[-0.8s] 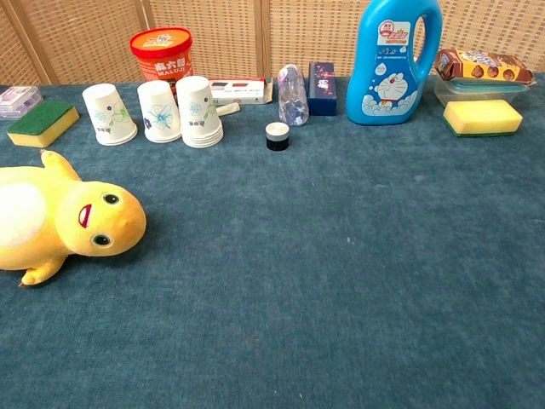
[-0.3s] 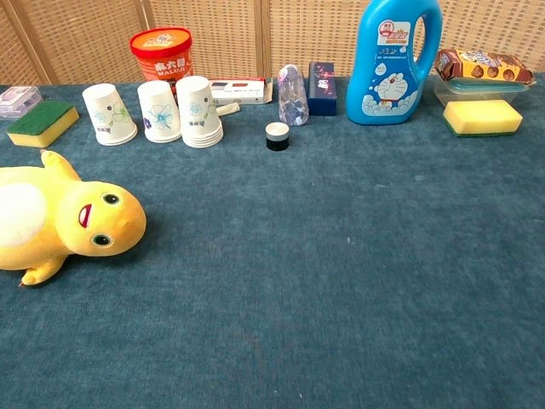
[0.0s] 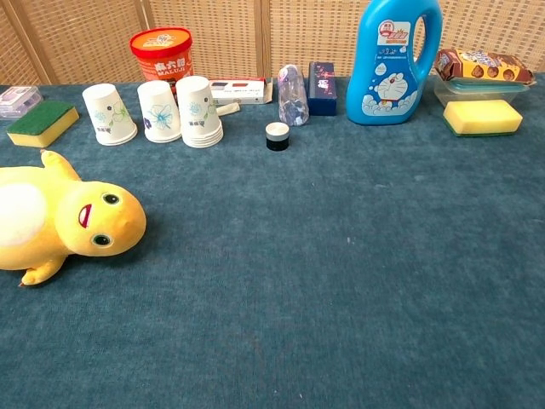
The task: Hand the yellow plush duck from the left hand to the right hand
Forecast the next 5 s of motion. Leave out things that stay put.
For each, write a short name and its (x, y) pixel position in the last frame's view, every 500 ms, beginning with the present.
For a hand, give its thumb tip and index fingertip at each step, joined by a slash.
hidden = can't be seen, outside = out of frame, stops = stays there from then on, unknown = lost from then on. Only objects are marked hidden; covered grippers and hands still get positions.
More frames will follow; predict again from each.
yellow plush duck: (53, 218) (56, 220) (60, 226) (72, 164) (153, 145) (247, 141) (327, 141) (376, 141) (393, 149) (396, 149) (401, 150)
left robot hand: outside (0, 264)/(44, 159) (11, 264)/(58, 176) (29, 213)/(61, 109) (106, 198)/(135, 89) (198, 192)/(226, 89) (279, 190)/(306, 91) (326, 189)/(352, 92) (336, 187)/(357, 95) (332, 181)/(350, 92) (327, 180)/(345, 91)
right robot hand: outside outside outside outside (543, 153)/(506, 60) (529, 157)/(474, 56) (511, 162)/(444, 56) (489, 171)/(422, 68) (469, 177)/(416, 101) (455, 170)/(419, 112) (452, 169)/(420, 114)

